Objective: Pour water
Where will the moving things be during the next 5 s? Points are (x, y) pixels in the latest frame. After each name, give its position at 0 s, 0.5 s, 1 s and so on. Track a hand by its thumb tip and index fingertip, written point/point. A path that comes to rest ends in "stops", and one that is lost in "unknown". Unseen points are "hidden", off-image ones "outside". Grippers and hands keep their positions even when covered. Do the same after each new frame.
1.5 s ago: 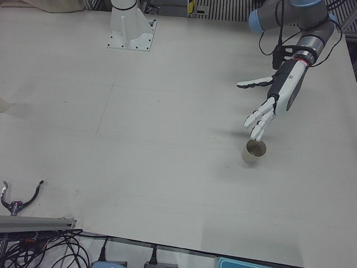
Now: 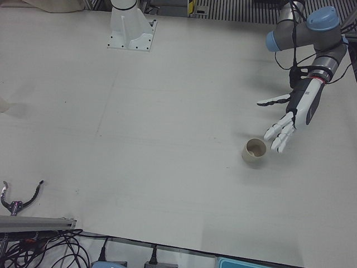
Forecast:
right robot hand: (257, 104)/(265, 139) (268, 108)/(285, 146) (277, 113)/(302, 153) (274, 124)/(294, 162) (265, 128)/(279, 167) (256, 132)/(265, 172) (249, 136)/(254, 174) (247, 138)/(250, 171) (247, 139)/(247, 168) (246, 139)/(245, 162) (246, 137)/(245, 153)

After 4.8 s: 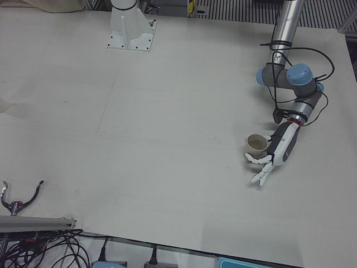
beige cup: (255, 146) (256, 141) (257, 136) (257, 132) (258, 132) (261, 131) (263, 131) (265, 131) stops
right robot hand: (247, 138)/(245, 154) (246, 133)/(246, 149) (245, 129)/(246, 144) (244, 125)/(246, 140) (245, 125)/(247, 140) (247, 124)/(249, 140) (249, 124)/(252, 139) (251, 124)/(254, 139) stops

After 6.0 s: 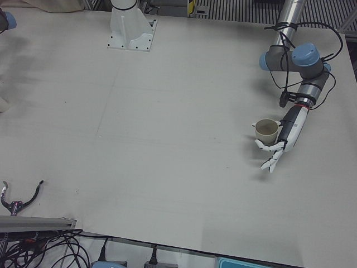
beige cup: (266, 131) (265, 132) (265, 132) (266, 132) (266, 132) (266, 132) (267, 131) (264, 130) (261, 129) (222, 128) (182, 127)
right robot hand: (252, 125)/(255, 140) (251, 125)/(255, 141) (251, 125)/(255, 141) (252, 125)/(255, 140) (252, 125)/(255, 140) (252, 124)/(256, 140) (253, 124)/(256, 140) (250, 124)/(254, 139) (247, 123)/(249, 137) (212, 122)/(211, 136) (177, 121)/(171, 134)

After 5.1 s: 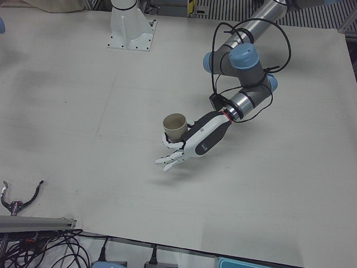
beige cup: (176, 127) (150, 114) (127, 102) (117, 97) (108, 93) (100, 89) (98, 87) (96, 85) (125, 99) (157, 115) (197, 125)
beige cup: hidden hidden hidden hidden hidden (5, 51) (19, 54) (32, 56) hidden hidden hidden
right robot hand: (171, 121)/(165, 133) (146, 109)/(139, 120) (123, 98)/(116, 107) (114, 93)/(107, 102) (105, 89)/(98, 98) (98, 85)/(91, 94) (95, 84)/(89, 92) (93, 82)/(87, 90) (122, 94)/(115, 105) (154, 108)/(146, 121) (192, 117)/(185, 132)
left robot hand: outside outside outside outside outside (17, 51)/(13, 60) (38, 51)/(34, 59) (58, 51)/(56, 59) outside outside outside

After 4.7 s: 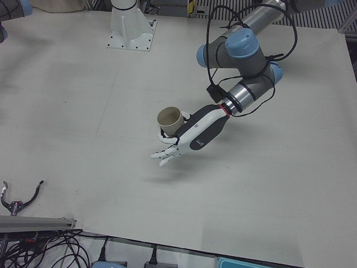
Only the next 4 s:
beige cup: (172, 122) (217, 127) (262, 133) (285, 136) (294, 138) (303, 140) (294, 147) (280, 155) (272, 160)
right robot hand: (169, 114)/(160, 128) (211, 120)/(205, 135) (254, 125)/(251, 142) (272, 129)/(274, 145) (277, 131)/(283, 147) (282, 134)/(292, 149) (284, 134)/(301, 159) (285, 134)/(311, 170) (286, 133)/(316, 177)

